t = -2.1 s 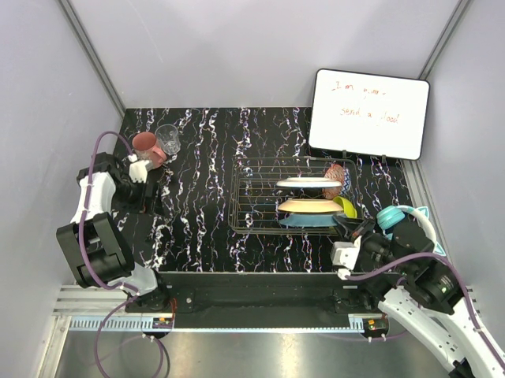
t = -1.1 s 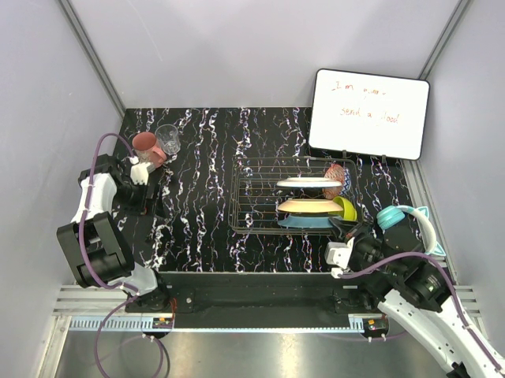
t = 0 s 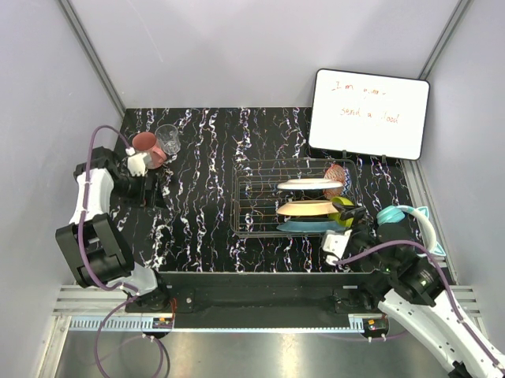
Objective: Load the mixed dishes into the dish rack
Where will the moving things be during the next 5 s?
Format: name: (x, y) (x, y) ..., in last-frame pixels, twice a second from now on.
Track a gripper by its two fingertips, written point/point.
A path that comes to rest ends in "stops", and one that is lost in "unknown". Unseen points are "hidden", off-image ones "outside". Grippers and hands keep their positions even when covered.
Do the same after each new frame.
blue plate: (311, 227) (311, 227) (311, 227) (311, 227) (307, 227) (289, 229) (259, 231) stops
wire dish rack: (295, 198) (295, 198) (295, 198) (295, 198) (291, 199) (275, 201) (248, 202) stops
robot's left gripper: (145, 206)/(166, 207) (191, 175)/(210, 182) (215, 187)/(233, 193) (221, 205)/(238, 212) (214, 201)/(233, 212) (193, 199)/(213, 212) (164, 198)/(185, 210) (155, 171)/(180, 180) (148, 140)/(175, 144) (147, 144)/(173, 147) (140, 143)/(165, 146)
robot's right gripper: (322, 232)/(331, 204) (332, 214)/(356, 187) (324, 198)/(351, 173) (317, 194)/(342, 170) (314, 187)/(339, 163) (314, 187)/(340, 163) (309, 187)/(334, 164) (305, 187)/(329, 165) (305, 187)/(331, 167) (306, 188)/(331, 169) (309, 190)/(335, 171)

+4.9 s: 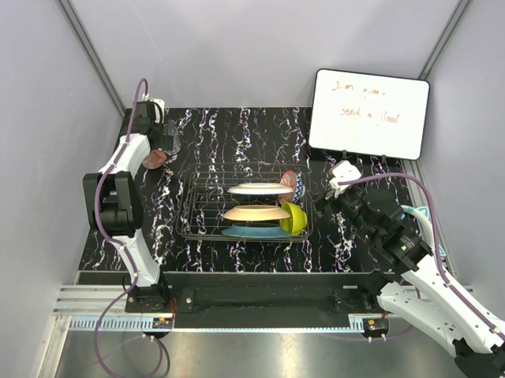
pink patterned mug: (148, 150) (148, 150) (150, 151) (152, 160) (158, 165) (171, 115) (197, 93) (218, 88) (229, 96) (228, 94) (224, 102)
robot's left gripper: (140, 143)/(165, 145) (144, 149)/(168, 153) (153, 148)/(166, 150) (162, 161)/(164, 161) (168, 165)/(171, 165) (175, 110)/(176, 111) (204, 89)/(205, 89) (223, 89)/(224, 89) (232, 97)/(233, 97) (232, 95)/(233, 96) (226, 111)/(228, 113)
robot's right gripper: (308, 189)/(334, 170) (309, 191)/(334, 172) (306, 192)/(332, 173) (305, 193)/(330, 175) (302, 192)/(327, 174) (276, 169)/(299, 158) (244, 133)/(246, 133) (236, 119)/(230, 126) (233, 114)/(227, 123) (227, 115)/(226, 117) (223, 129)/(223, 131)

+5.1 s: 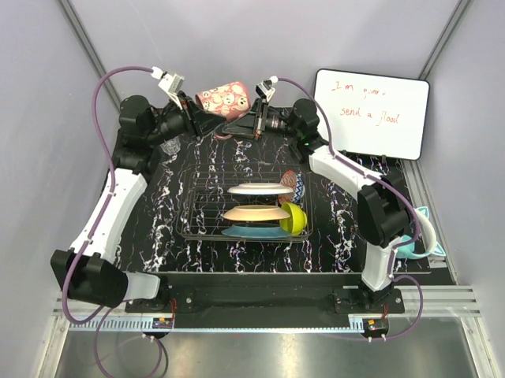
blue plate: (256, 232) (256, 232) (256, 232) (257, 232) (259, 232) (279, 231) (292, 230) stops
wire dish rack: (246, 202) (246, 202) (246, 202) (246, 202) (249, 202) (267, 202) (279, 202) stops
pink patterned mug: (223, 103) (228, 113) (235, 118) (240, 109) (219, 123) (225, 148) (233, 159) (226, 170) (230, 172) (233, 180) (233, 193)
robot's left gripper: (223, 115)/(227, 117) (209, 136)/(224, 148) (179, 157)/(197, 167) (150, 184)/(171, 187) (162, 202)/(180, 218) (187, 198)/(203, 214) (186, 194)/(204, 208) (169, 184)/(189, 194) (168, 188)/(188, 198) stops
robot's right gripper: (223, 130)/(223, 132) (228, 136)/(229, 137) (237, 142)/(239, 142) (243, 136)/(245, 135) (226, 148)/(229, 146) (237, 169)/(240, 167) (249, 178)/(252, 176) (238, 187)/(241, 185) (246, 190)/(248, 187) (249, 198)/(251, 196) (247, 208)/(250, 206)

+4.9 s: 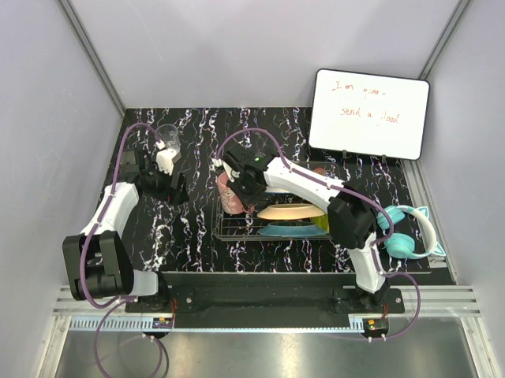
robot's left gripper: (168, 189)/(188, 198) (167, 190)/(187, 200) (166, 189)/(186, 198) (166, 189)/(186, 198) (166, 189)/(186, 198) (165, 189)/(185, 198) (164, 188)/(184, 198) (164, 188)/(184, 198) (164, 187)/(184, 196) (162, 149)/(185, 154) (166, 124)/(190, 130)
robot's right gripper: (248, 208)/(250, 205) (244, 211)/(252, 203) (241, 214)/(255, 201) (237, 201)/(253, 187) (227, 177)/(242, 163) (220, 175)/(235, 163) (218, 182)/(231, 172) (223, 190)/(235, 181) (224, 191)/(237, 183) (223, 175)/(237, 165) (244, 186)/(259, 177)

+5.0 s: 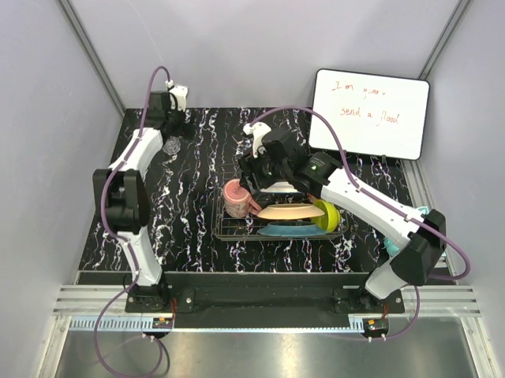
clear drinking glass: (168, 139) (168, 139) (170, 142) (178, 140) (206, 147) (222, 143) (224, 143) stops
robot's left gripper: (167, 125)/(191, 131) (169, 135)/(189, 139) (180, 141)/(181, 141) (187, 143)/(188, 143) (206, 141)/(206, 141) (220, 135)/(220, 135) (223, 136)/(223, 136) (230, 141)/(230, 141) (228, 137)/(228, 137) stops
robot's right gripper: (241, 184)/(257, 174) (255, 179)/(269, 173) (257, 179)/(270, 174) (254, 175)/(273, 168) (247, 172)/(256, 163) (243, 169)/(243, 159) (238, 165)/(239, 156) (234, 150)/(235, 144) stops

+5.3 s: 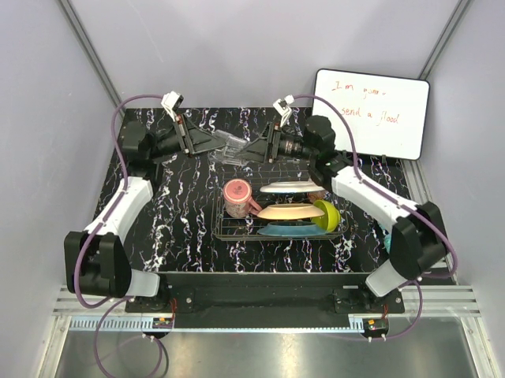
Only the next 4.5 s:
clear drinking glass: (230, 148) (233, 166) (242, 199) (244, 217) (240, 219) (243, 220) stops
robot's left gripper: (225, 142)/(225, 141) (196, 146)/(204, 146) (191, 156)/(202, 159) (191, 160)/(202, 164) (191, 162)/(202, 166) (191, 162)/(202, 167) (191, 162)/(202, 167) (191, 163)/(202, 167) (181, 170)/(199, 175) (181, 173)/(203, 181)
robot's right gripper: (236, 154)/(241, 153) (238, 174)/(253, 166) (250, 214)/(266, 203) (241, 221)/(257, 209) (236, 222)/(251, 211) (240, 221)/(254, 210) (241, 224)/(255, 212) (232, 217)/(253, 200) (258, 189)/(284, 173) (288, 192)/(317, 185)

